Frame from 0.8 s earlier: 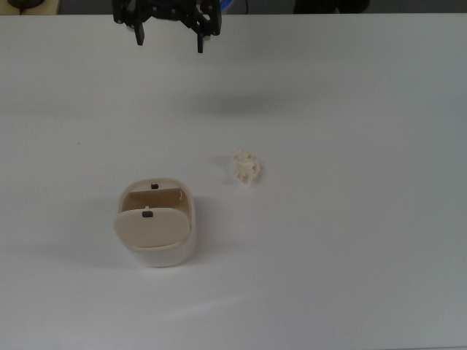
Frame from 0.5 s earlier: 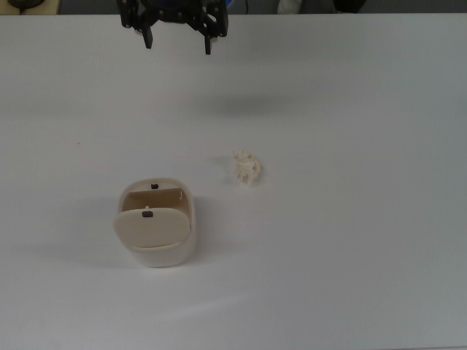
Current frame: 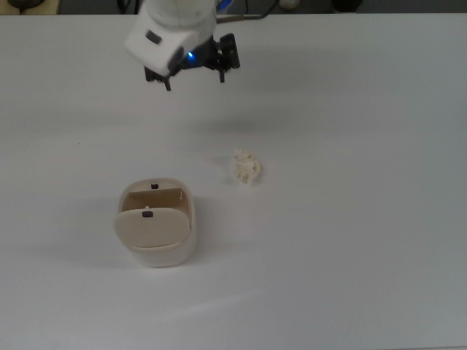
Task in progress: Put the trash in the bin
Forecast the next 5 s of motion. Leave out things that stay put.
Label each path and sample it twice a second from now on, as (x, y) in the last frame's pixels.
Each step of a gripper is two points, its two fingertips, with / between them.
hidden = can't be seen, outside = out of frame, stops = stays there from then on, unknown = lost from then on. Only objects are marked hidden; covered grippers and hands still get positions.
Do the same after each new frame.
crumpled white paper: (247, 167) (247, 167) (247, 167) (245, 169) (242, 169) (221, 141) (190, 150) hidden hidden (158, 214) hidden
gripper: (170, 85)/(219, 79) (209, 129)/(252, 116) (227, 156)/(265, 144) (228, 169)/(258, 161) (237, 175)/(249, 173) (214, 140)/(227, 139) (180, 155)/(196, 156) (145, 193)/(170, 195) (133, 181)/(185, 186) (162, 135)/(213, 139) (158, 71)/(211, 76)

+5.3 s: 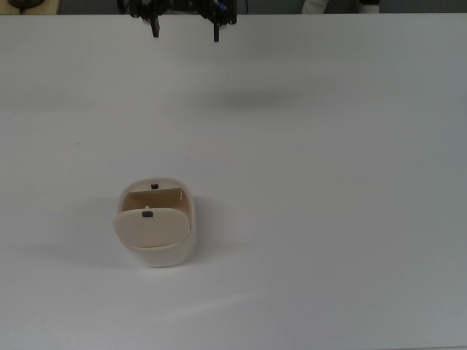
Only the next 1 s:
gripper: (159, 32)/(214, 36) (161, 16)/(216, 20) (160, 31)/(216, 34)

